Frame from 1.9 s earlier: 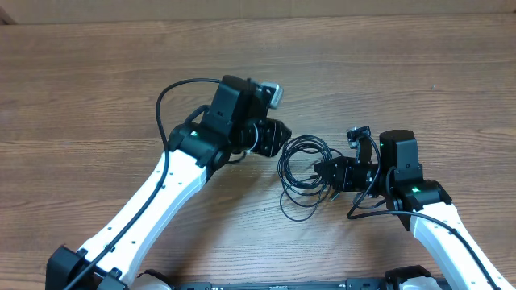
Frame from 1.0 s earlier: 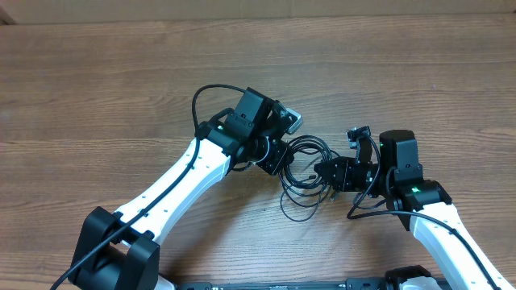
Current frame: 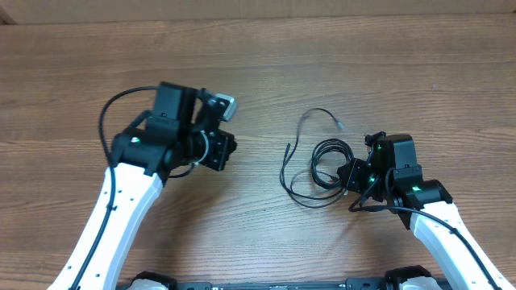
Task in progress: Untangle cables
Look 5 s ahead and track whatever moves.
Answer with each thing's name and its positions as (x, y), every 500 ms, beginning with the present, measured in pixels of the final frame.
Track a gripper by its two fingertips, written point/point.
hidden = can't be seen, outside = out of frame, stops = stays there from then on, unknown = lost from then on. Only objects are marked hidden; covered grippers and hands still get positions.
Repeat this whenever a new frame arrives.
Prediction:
thick black cable: (317, 161) (303, 163) (293, 164) (292, 166) (293, 163) (272, 136) (258, 135) (265, 130) (277, 123) (279, 125) (275, 131)
thin black cable with white tag: (324, 172) (302, 179) (288, 185) (288, 186) (289, 182) (269, 156) (257, 153) (265, 146) (277, 140) (281, 143) (284, 150)
left gripper: (237, 143)/(235, 147) (239, 142)/(237, 146) (254, 146)/(252, 152) (288, 157)/(285, 162) (281, 151)/(279, 156) (256, 128)/(254, 133) (239, 126)/(237, 132) (248, 121)/(248, 127) (263, 117)/(263, 124) (265, 118)/(265, 124) (260, 124)/(260, 130)
right gripper: (338, 169)/(339, 173) (315, 170)/(316, 174) (301, 172)/(302, 176) (300, 173)/(301, 177) (302, 176)/(302, 180) (324, 171)/(325, 175) (302, 176)/(303, 180) (289, 178)/(290, 181) (286, 173)/(287, 176) (294, 165)/(295, 169) (314, 181)/(316, 186)

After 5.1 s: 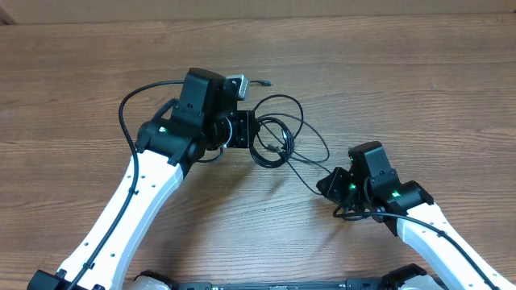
thick black cable: (274, 131) (276, 139) (273, 146) (269, 153) (266, 164) (268, 167) (269, 171) (280, 157) (278, 147) stops
thin black cable with white tag: (285, 151) (286, 155) (282, 160) (277, 166) (278, 181) (280, 184) (275, 185) (283, 174) (281, 164) (279, 163) (277, 162)
left gripper: (260, 125)/(259, 130) (267, 132)/(266, 137) (265, 140)/(263, 145) (263, 149)/(261, 153) (267, 166)/(265, 170) (270, 168)/(268, 172) (275, 166)/(271, 172) (266, 163)/(263, 167) (258, 160)/(255, 164) (257, 155)/(255, 160) (256, 149)/(254, 156)
right gripper: (317, 184)/(318, 188) (326, 176)/(327, 182) (306, 174)/(307, 180) (284, 173)/(285, 178) (278, 168)/(279, 174) (277, 171)/(277, 175) (280, 172)/(281, 176) (292, 158)/(293, 162) (287, 147)/(287, 151) (284, 146)/(285, 150) (282, 146)/(283, 150)

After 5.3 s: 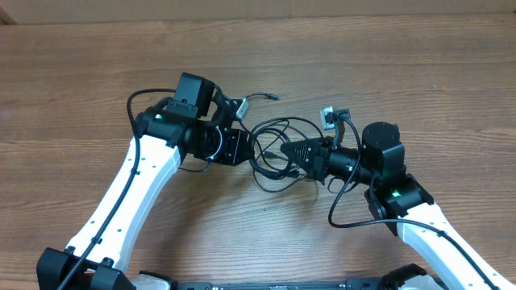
left gripper: (256, 146)/(254, 153) (256, 151)/(254, 157) (261, 151)/(259, 156) (264, 157)/(262, 162) (268, 162)/(265, 168) (264, 155)/(262, 161) (259, 146)/(257, 153) stops
right gripper: (281, 146)/(281, 151) (292, 160)/(293, 164) (295, 159)/(296, 163) (290, 150)/(290, 154) (284, 140)/(285, 144) stops

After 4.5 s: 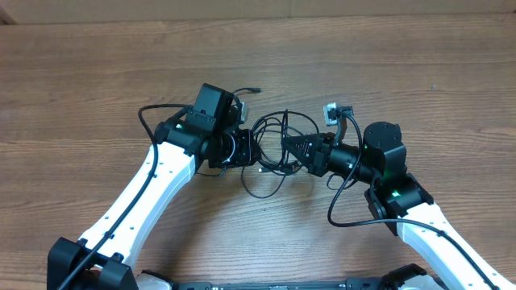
thick black cable: (277, 138) (280, 141) (281, 147) (281, 153) (282, 159) (282, 159) (283, 160) (270, 106) (251, 50) (247, 124) (246, 140)
thin black cable with white tag: (271, 158) (274, 160) (271, 161) (268, 163) (264, 164) (264, 164) (265, 165) (261, 115) (251, 66) (239, 143) (235, 157)
left gripper: (262, 149)/(261, 155) (259, 147)/(258, 153) (243, 144)/(242, 150) (228, 142)/(226, 148) (212, 140)/(210, 145) (247, 143)/(244, 151) (275, 153)/(270, 161) (259, 92)/(253, 101) (230, 18)/(225, 30) (232, 79)/(230, 88) (230, 111)/(227, 120)
right gripper: (281, 140)/(282, 144) (281, 141)/(281, 145) (293, 152)/(294, 157) (306, 163)/(307, 168) (318, 174)/(320, 180) (310, 174)/(311, 179) (321, 179)/(322, 187) (325, 179)/(326, 190) stops

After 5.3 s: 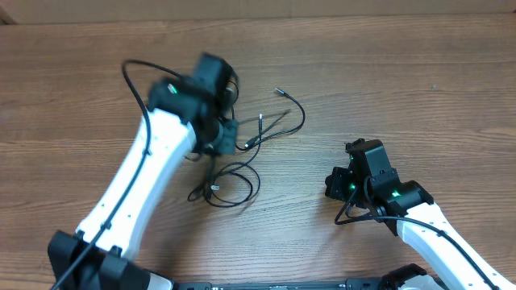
thick black cable: (246, 151) (251, 156) (250, 150) (253, 138) (252, 162) (244, 180) (244, 180) (244, 180) (244, 180) (245, 180) (231, 133)
thin black cable with white tag: (235, 169) (233, 172) (233, 167) (236, 156) (240, 166) (239, 172) (239, 172) (239, 172) (239, 172) (239, 172) (238, 167)
left gripper: (231, 139)/(227, 147) (250, 146)/(246, 153) (247, 140)/(243, 148) (243, 118)/(240, 126) (243, 130)/(239, 138) (240, 140)/(235, 153) (231, 170)/(225, 183) (210, 184)/(204, 197) (202, 192)/(187, 205) (198, 198)/(193, 202) (197, 104)/(193, 113)

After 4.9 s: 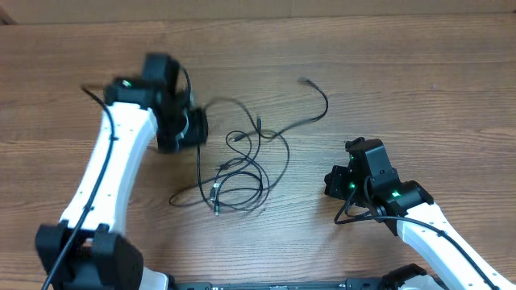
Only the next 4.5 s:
thick black cable: (242, 149) (189, 68) (211, 79) (223, 81) (240, 80) (291, 78) (277, 83) (263, 87) (266, 87) (278, 95)
thin black cable with white tag: (241, 168) (226, 160) (217, 155) (215, 155) stops
left gripper: (204, 127)/(201, 135) (167, 10)/(161, 23) (172, 4)/(167, 14) (192, 18)/(189, 25) (237, 20)/(235, 27) (281, 35)/(280, 41) (269, 42)/(269, 47) (260, 47)/(260, 52) (261, 47)/(260, 52) (276, 55)/(275, 60)
right gripper: (326, 179)/(326, 192) (326, 179)/(326, 192) (326, 179)/(326, 192) (286, 170)/(284, 177) (282, 163)/(273, 174) (292, 155)/(284, 162) (295, 164)/(283, 175) (297, 168)/(281, 183) (296, 151)/(281, 164) (289, 155)/(287, 160)

